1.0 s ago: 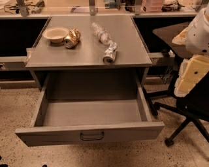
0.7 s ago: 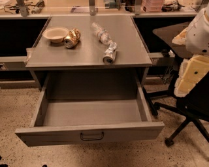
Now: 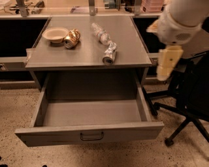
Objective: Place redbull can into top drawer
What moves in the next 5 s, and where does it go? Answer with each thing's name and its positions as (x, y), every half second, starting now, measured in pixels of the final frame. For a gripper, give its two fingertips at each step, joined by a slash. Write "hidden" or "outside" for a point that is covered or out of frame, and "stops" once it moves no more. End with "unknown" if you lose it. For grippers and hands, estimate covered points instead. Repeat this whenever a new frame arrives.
crushed silver Red Bull can: (110, 53) (110, 53) (110, 53) (110, 53) (110, 53) (111, 53) (111, 53) (112, 51) (116, 49) (114, 48) (109, 48)
robot gripper with yellow fingers: (147, 31)/(161, 79) (122, 29)/(148, 72) (118, 31)/(150, 72) (107, 34)/(145, 63) (96, 43)/(136, 55) (99, 51)/(127, 58) (102, 60)/(118, 60) (103, 56)/(118, 60) (107, 54)/(123, 60) (104, 54)/(119, 60) (96, 53)/(110, 59)

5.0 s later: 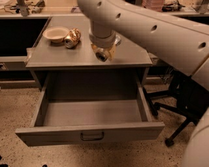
crushed silver Red Bull can: (109, 48) (112, 55) (117, 59) (123, 69) (126, 88) (124, 88) (118, 89) (108, 87) (104, 86) (101, 90) (97, 98)
robot gripper with yellow fingers: (96, 53)/(110, 59) (101, 59)/(111, 66) (107, 62)/(116, 70) (114, 71)/(120, 79) (118, 87)/(121, 96) (117, 87)/(119, 96) (110, 85)/(113, 95) (99, 80)/(103, 92) (95, 79)/(98, 91) (92, 83)/(95, 95) (89, 91)/(92, 103)

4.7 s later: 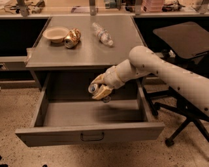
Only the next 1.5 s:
crushed silver Red Bull can: (100, 93) (96, 101) (95, 104) (94, 103)
robot gripper with yellow fingers: (90, 86)/(93, 98) (88, 94)/(91, 106) (86, 96)/(89, 108) (85, 96)/(88, 108)

